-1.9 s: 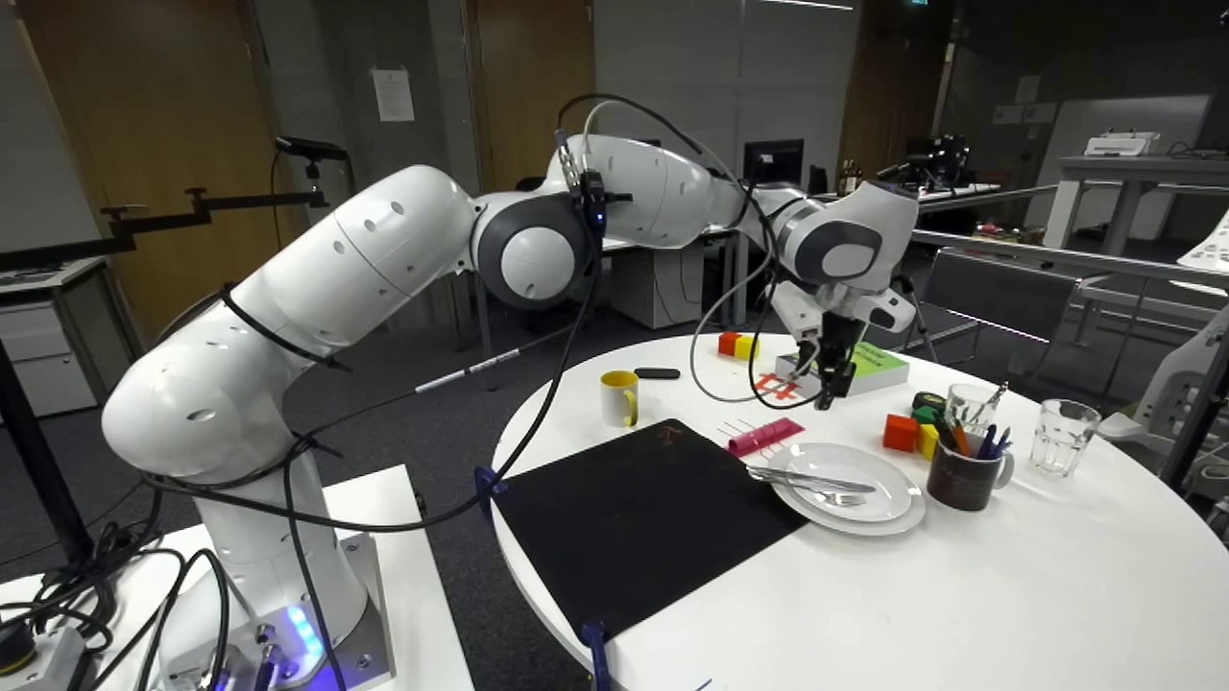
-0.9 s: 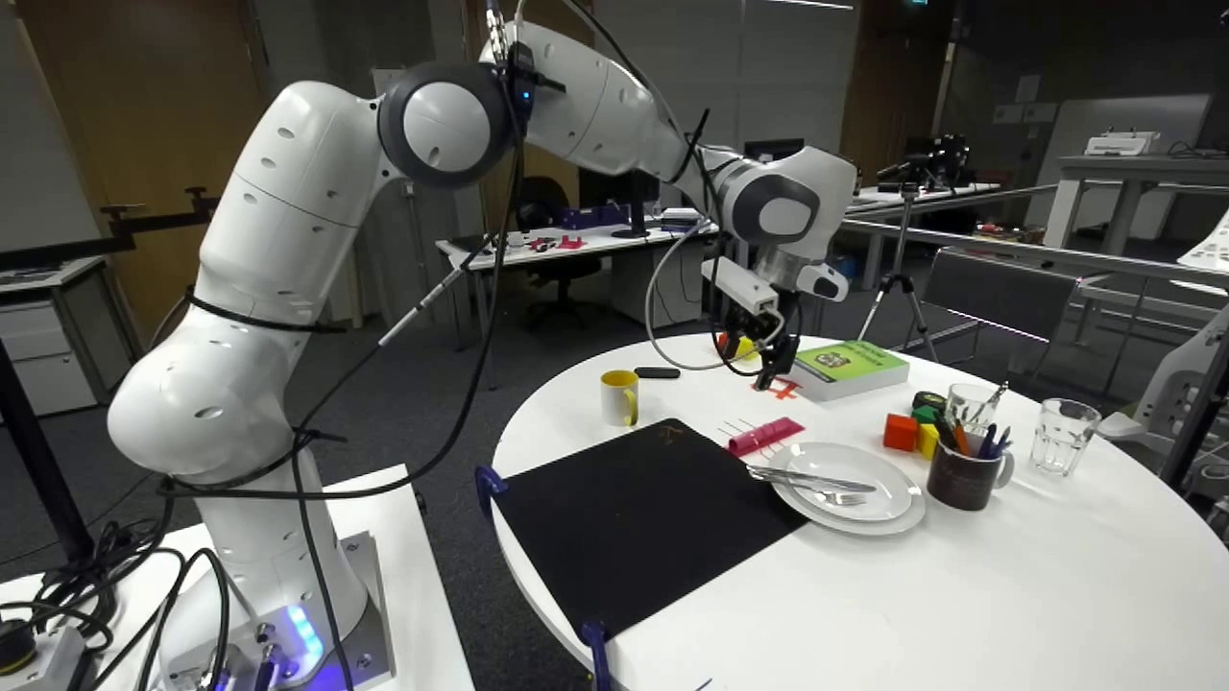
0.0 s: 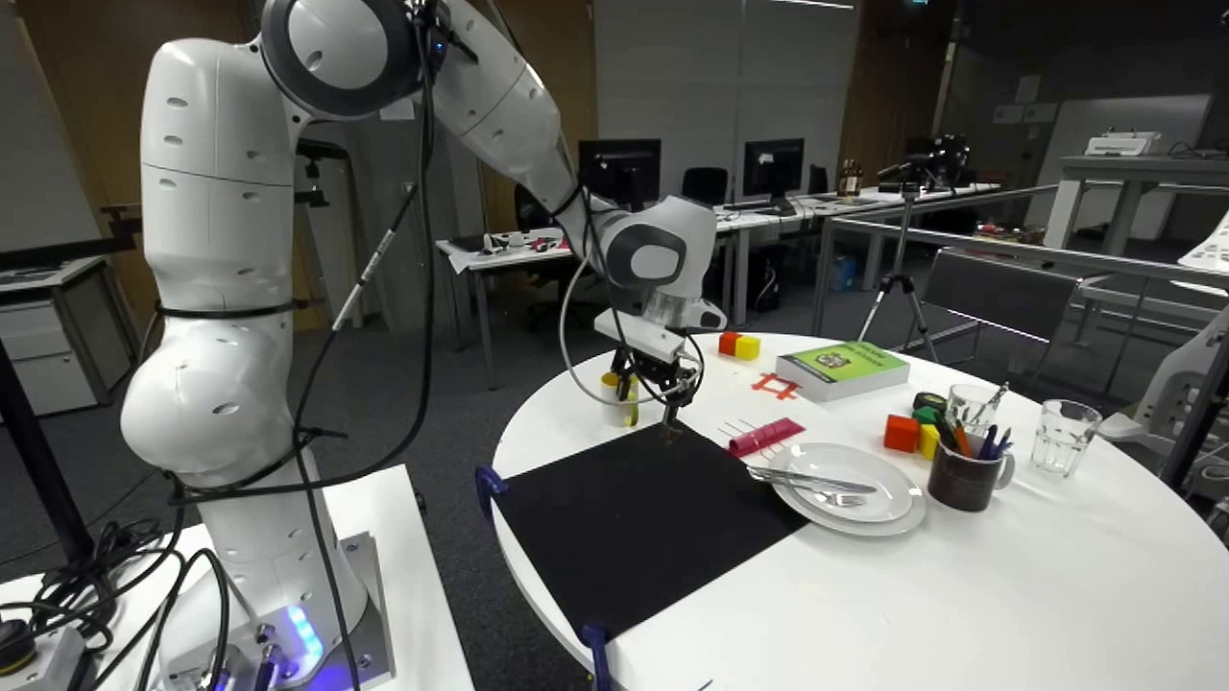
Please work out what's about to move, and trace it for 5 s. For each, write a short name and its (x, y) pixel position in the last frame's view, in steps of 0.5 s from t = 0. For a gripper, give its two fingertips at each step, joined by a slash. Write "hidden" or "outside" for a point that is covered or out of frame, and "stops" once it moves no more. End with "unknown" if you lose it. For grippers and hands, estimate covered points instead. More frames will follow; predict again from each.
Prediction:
gripper: (665, 424)/(623, 402) (647, 431)/(599, 416) (654, 425)/(603, 420) (659, 424)/(608, 422) (658, 426)/(607, 423) (655, 427)/(604, 422) (652, 416)/(604, 406) stops

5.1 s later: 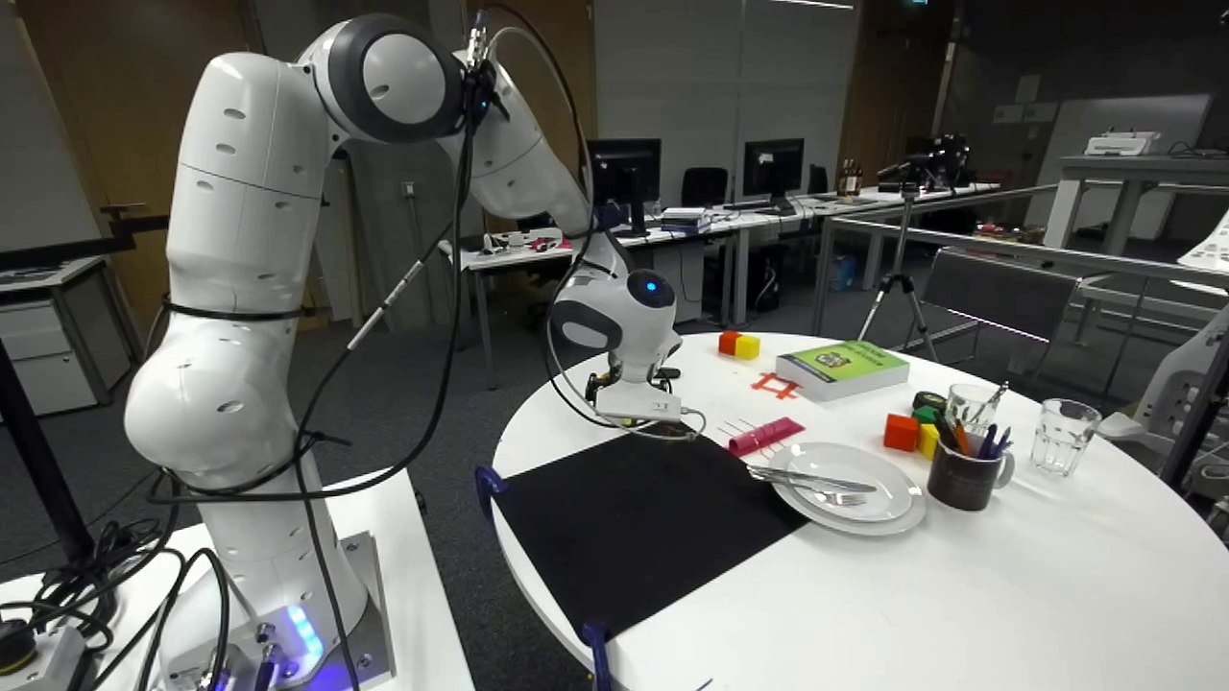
white and yellow mug: (618, 397) (618, 397) (618, 397) (618, 397) (619, 397) (621, 397) (629, 396) (638, 397) (647, 399) (655, 400) (666, 403)
gripper: (643, 415)/(599, 412) (641, 415)/(597, 414) (649, 413)/(607, 417) (657, 406)/(616, 410) (654, 404)/(614, 409) (646, 404)/(626, 407) (645, 403)/(637, 404) (656, 404)/(648, 405) (664, 393)/(656, 394) (670, 412)/(660, 413) (678, 409)/(669, 408)

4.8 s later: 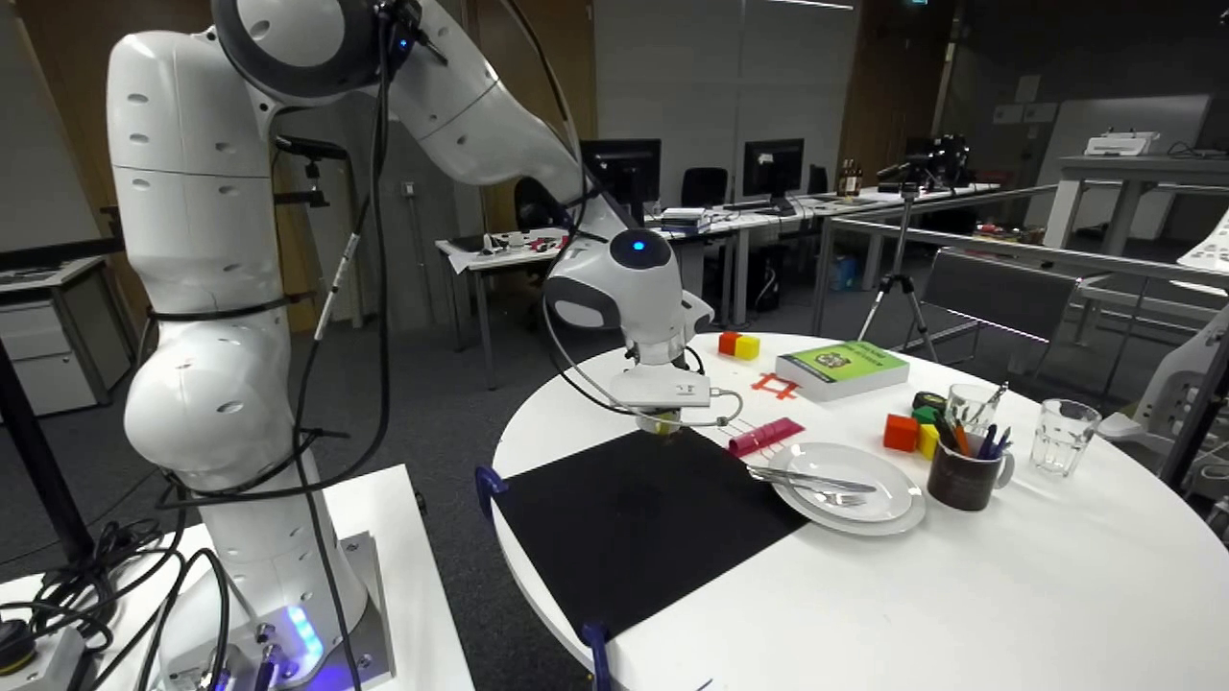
white and yellow mug: (661, 401) (674, 411) (687, 420) (699, 419) (699, 427) (680, 439) (658, 440) (644, 448) (632, 459) stops
gripper: (674, 410)/(664, 410) (680, 422)/(671, 421) (679, 433)/(670, 430) (690, 426)/(683, 422) (686, 437)/(679, 433) (669, 450)/(662, 447) (647, 447)/(640, 444) (632, 451)/(624, 449) (624, 464)/(617, 463) (628, 466)/(620, 464) (635, 468)/(627, 467)

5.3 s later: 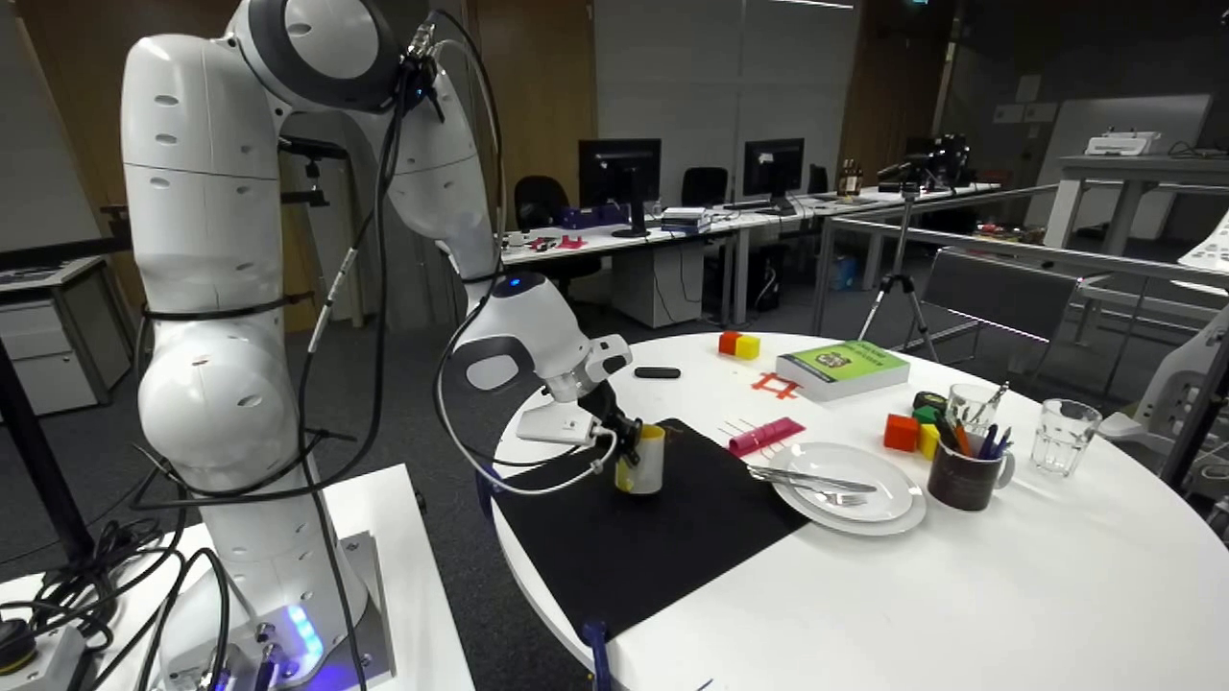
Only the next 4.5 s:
gripper: (635, 463)/(627, 462) (633, 467)/(625, 466) (635, 474)/(620, 472) (639, 483)/(604, 479) (641, 475)/(597, 471) (636, 456)/(590, 454) (638, 423)/(590, 420) (646, 381)/(597, 376) (639, 319)/(592, 312) (629, 338)/(588, 322)

